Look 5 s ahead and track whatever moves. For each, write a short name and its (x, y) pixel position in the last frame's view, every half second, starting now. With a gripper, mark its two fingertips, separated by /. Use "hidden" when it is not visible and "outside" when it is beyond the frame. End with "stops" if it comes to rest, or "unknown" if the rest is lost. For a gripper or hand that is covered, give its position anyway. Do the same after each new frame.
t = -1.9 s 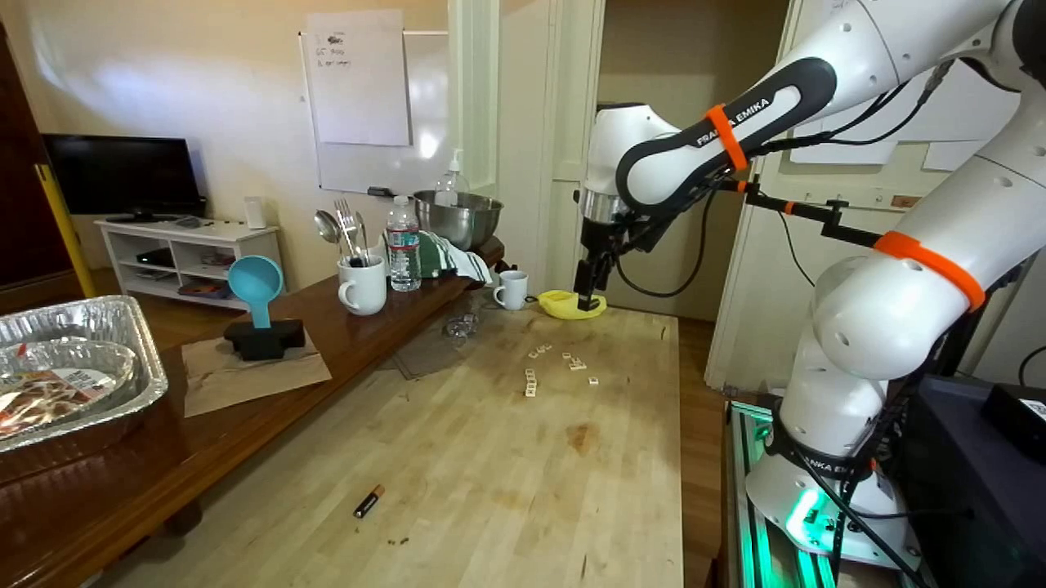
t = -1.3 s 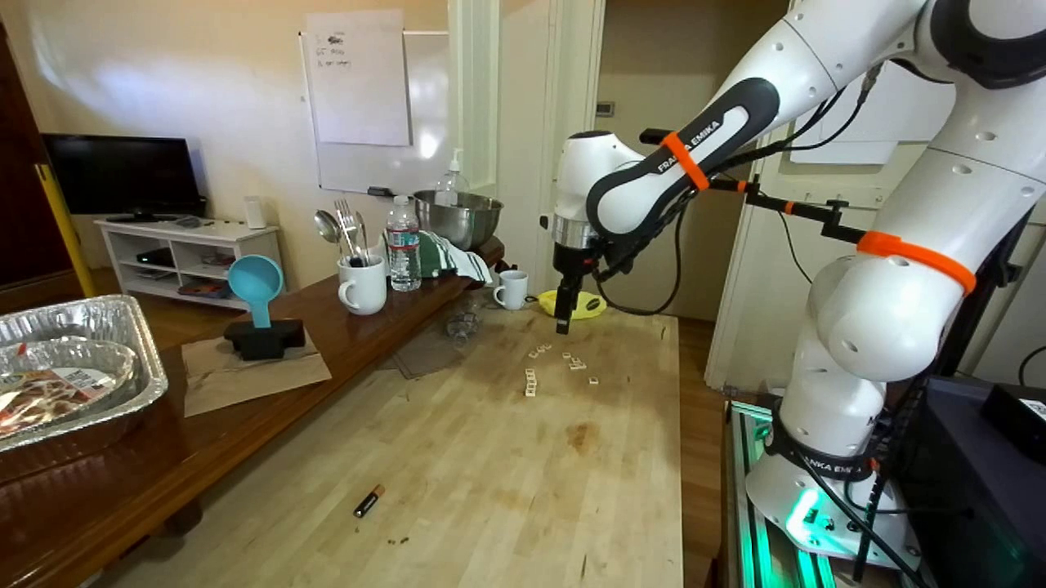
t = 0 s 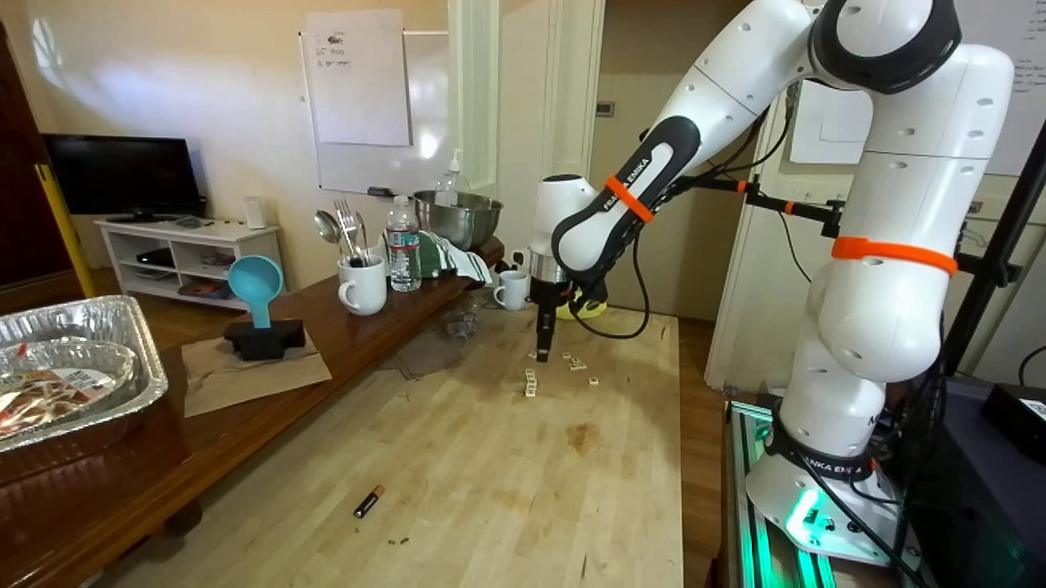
gripper: (543, 347)/(542, 361) (538, 366)/(538, 366) (534, 375)/(534, 376) (529, 380)/(529, 380) stops

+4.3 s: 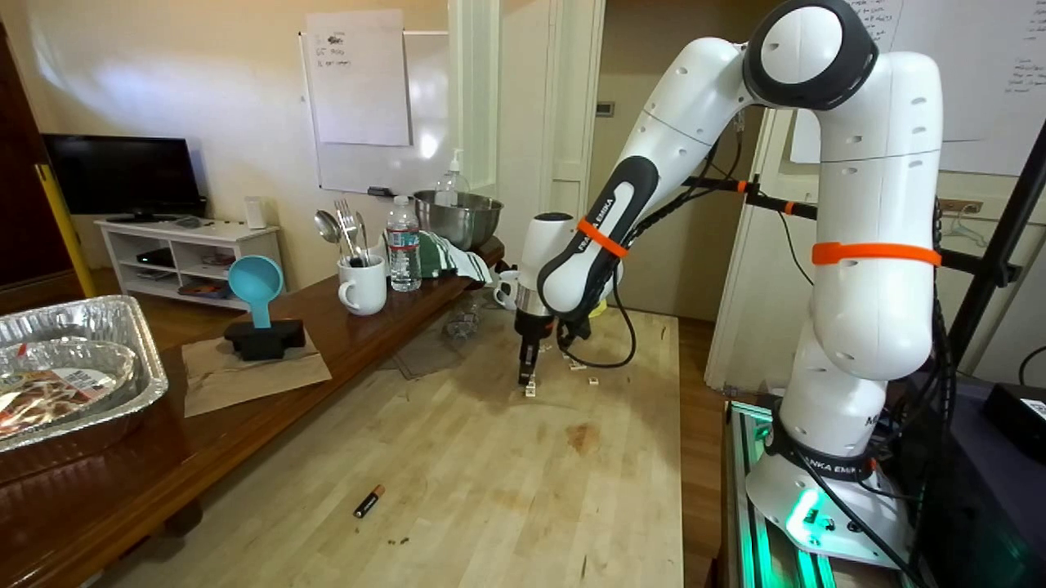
gripper: (523, 382)/(523, 383) (525, 384)/(525, 384) (526, 382)/(526, 383) (529, 379)/(529, 380) (531, 374)/(530, 374) (531, 369)/(531, 369) (528, 363)/(528, 363) (531, 343)/(530, 343) (556, 335)/(556, 335) (570, 341)/(569, 342) (569, 341)/(569, 342)

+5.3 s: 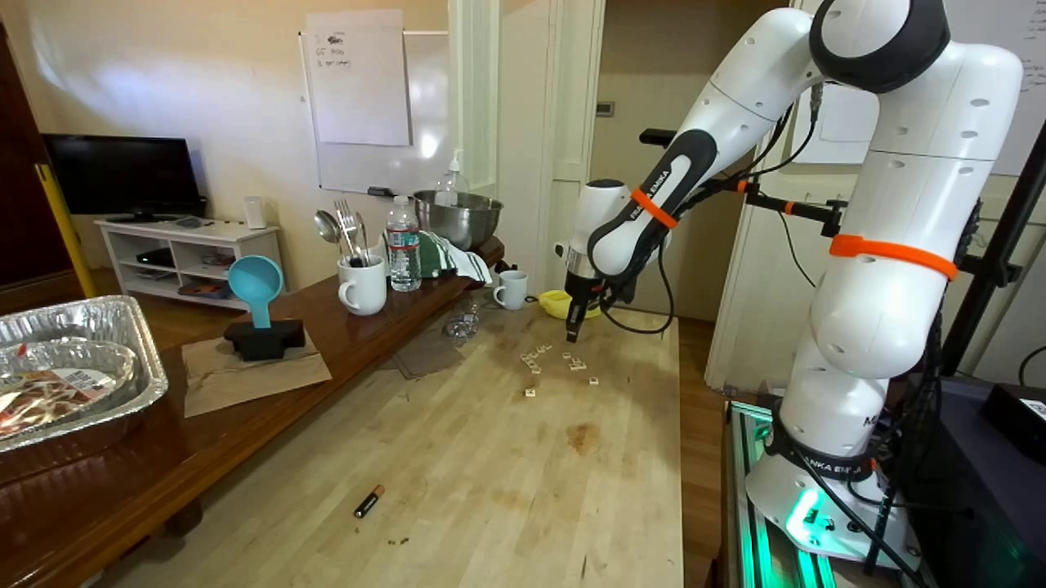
small letter tile: (565, 356) (565, 356) (565, 356) (565, 356) (563, 357) (560, 358) (559, 361) (557, 367) (552, 374) (545, 379) (539, 385)
gripper: (571, 340)/(571, 341) (577, 342)/(577, 342) (572, 349)/(572, 349) (564, 350)/(564, 351) (560, 350)/(560, 351) (557, 352)/(557, 352) (556, 357)/(556, 357) (555, 364)/(555, 364) (549, 370)/(549, 370) (543, 375)/(543, 375) (536, 380)/(536, 380)

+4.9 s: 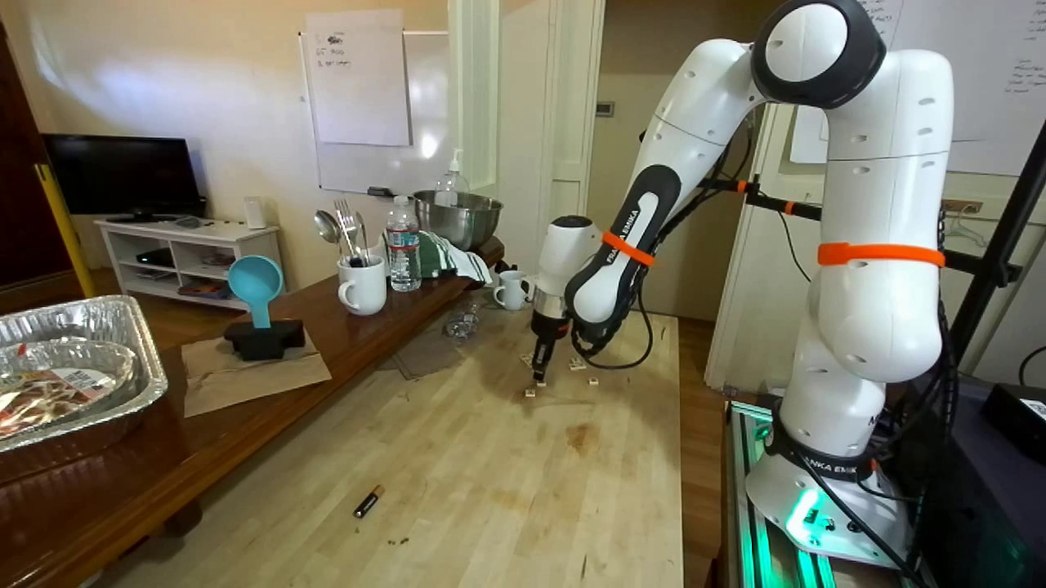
gripper: (538, 378)/(538, 379) (532, 382)/(532, 382) (529, 383)/(529, 383) (526, 384)/(526, 384) (526, 384)/(526, 384) (528, 382)/(528, 382) (528, 381)/(527, 381) (528, 378)/(528, 378) (537, 354)/(537, 354) stops

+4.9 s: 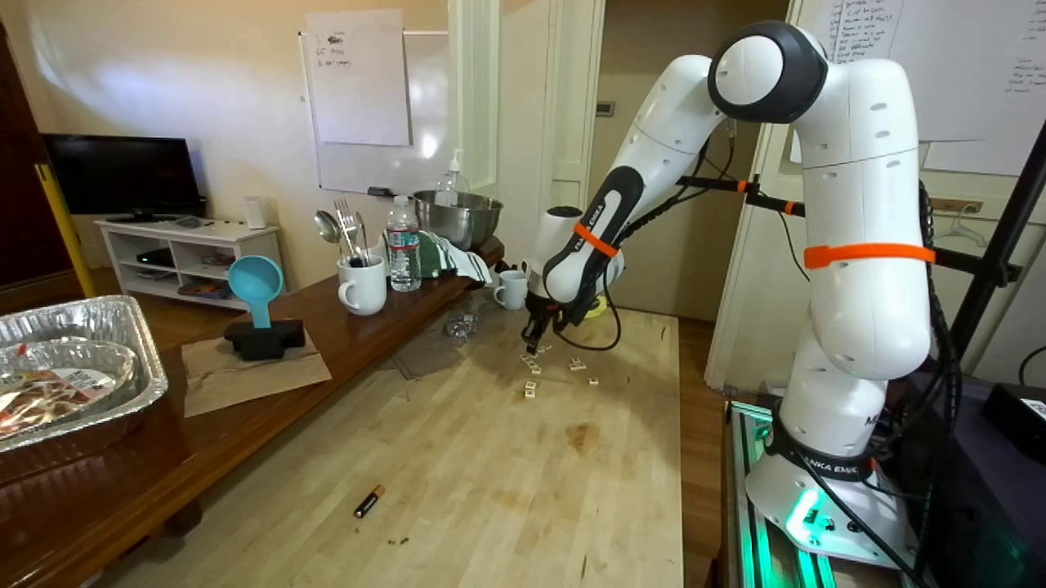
small letter tile: (533, 354) (533, 356) (545, 364) (552, 371) (546, 376) (537, 381) stops
gripper: (531, 351)/(531, 351) (531, 352)/(531, 353) (544, 359)/(544, 359) (552, 368)/(552, 368) (544, 373)/(544, 374) (535, 378)/(535, 378) (529, 378)/(529, 378) stops

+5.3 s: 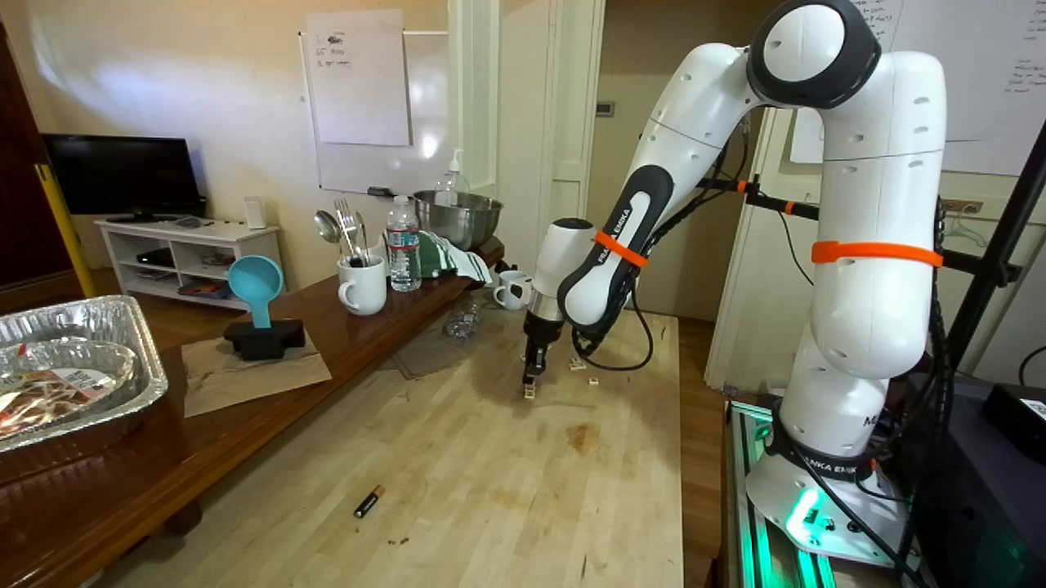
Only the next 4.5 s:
gripper: (527, 382)/(527, 382) (528, 382)/(528, 383) (530, 379)/(530, 380) (527, 369)/(527, 369) (531, 357)/(531, 358) (536, 345)/(536, 345) (536, 336)/(535, 336) (538, 337)/(538, 337) (539, 342)/(539, 342) (539, 347)/(539, 347)

